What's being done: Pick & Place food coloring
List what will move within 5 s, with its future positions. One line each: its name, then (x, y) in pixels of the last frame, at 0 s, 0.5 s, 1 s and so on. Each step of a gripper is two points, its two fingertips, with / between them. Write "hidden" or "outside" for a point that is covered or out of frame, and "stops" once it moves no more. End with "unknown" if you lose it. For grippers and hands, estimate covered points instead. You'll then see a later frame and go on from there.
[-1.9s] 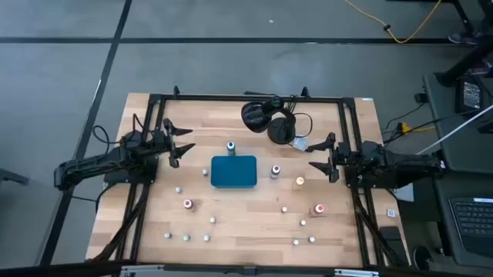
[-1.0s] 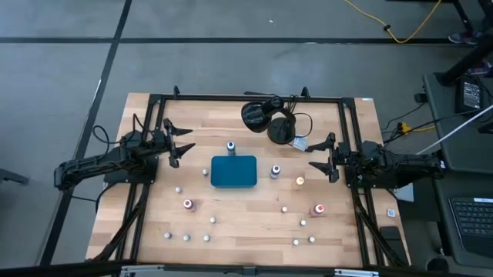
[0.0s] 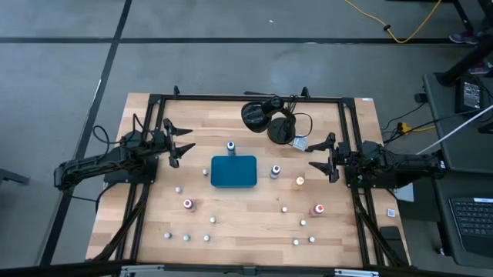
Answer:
robot's right gripper: (309, 162)/(309, 147) (309, 162)/(309, 147) (309, 162)/(309, 147) (309, 162)/(309, 147) (309, 162)/(309, 147) (309, 162)/(309, 147) (309, 162)/(309, 147) (312, 160)/(311, 145) (308, 146)/(309, 133) (301, 158)/(304, 145) (286, 203)/(288, 186)

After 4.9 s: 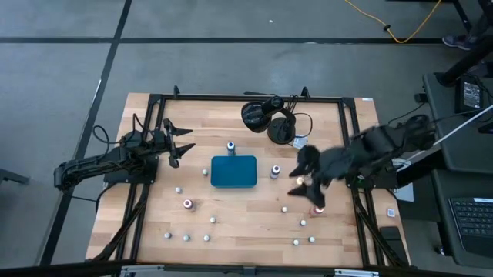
robot's right gripper: (288, 195)/(290, 179) (281, 229)/(283, 209) (280, 231)/(282, 212) (285, 224)/(288, 207) (284, 216)/(287, 200) (283, 216)/(285, 203) (283, 214)/(285, 205) (283, 213)/(284, 208) (272, 217)/(272, 213) (261, 196)/(261, 191) (252, 169)/(253, 165)

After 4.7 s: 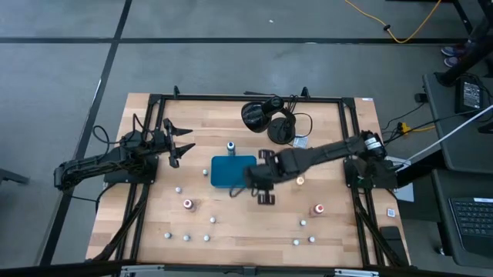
robot's right gripper: (257, 183)/(258, 178) (251, 166)/(251, 162) (246, 174)/(246, 170) (248, 182)/(248, 178) (248, 183)/(248, 179) (250, 186)/(250, 180) (248, 184)/(248, 177) (261, 187)/(260, 179) (279, 204)/(276, 194) (290, 218)/(287, 204) (301, 225)/(298, 212)

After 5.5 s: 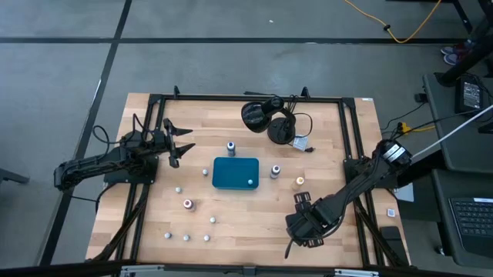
robot's right gripper: (303, 228)/(300, 215) (302, 229)/(299, 217) (304, 229)/(302, 220) (303, 227)/(302, 223) (293, 224)/(293, 220) (271, 198)/(272, 194) (254, 169)/(255, 166) (241, 169)/(242, 166) (242, 179)/(243, 176) (245, 185)/(245, 181) (245, 187)/(246, 183)

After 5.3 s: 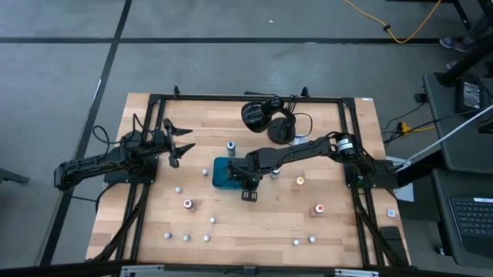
robot's right gripper: (245, 187)/(246, 182) (246, 185)/(246, 178) (244, 179)/(244, 171) (253, 192)/(252, 184) (286, 222)/(284, 212) (302, 241)/(301, 227) (301, 236)/(301, 224) (302, 245)/(302, 232) (299, 248)/(299, 236) (297, 248)/(297, 235) (296, 245)/(296, 238)

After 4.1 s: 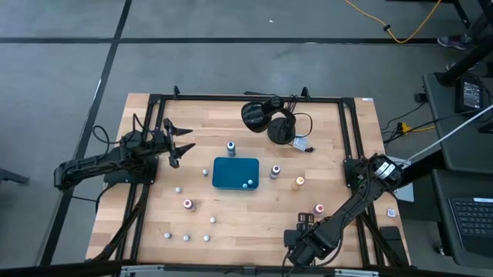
robot's right gripper: (299, 248)/(299, 236) (297, 247)/(297, 235) (296, 244)/(296, 239) (286, 240)/(286, 235) (269, 216)/(269, 212) (256, 191)/(256, 187) (243, 179)/(244, 175) (239, 180)/(239, 177) (241, 181)/(241, 178) stops

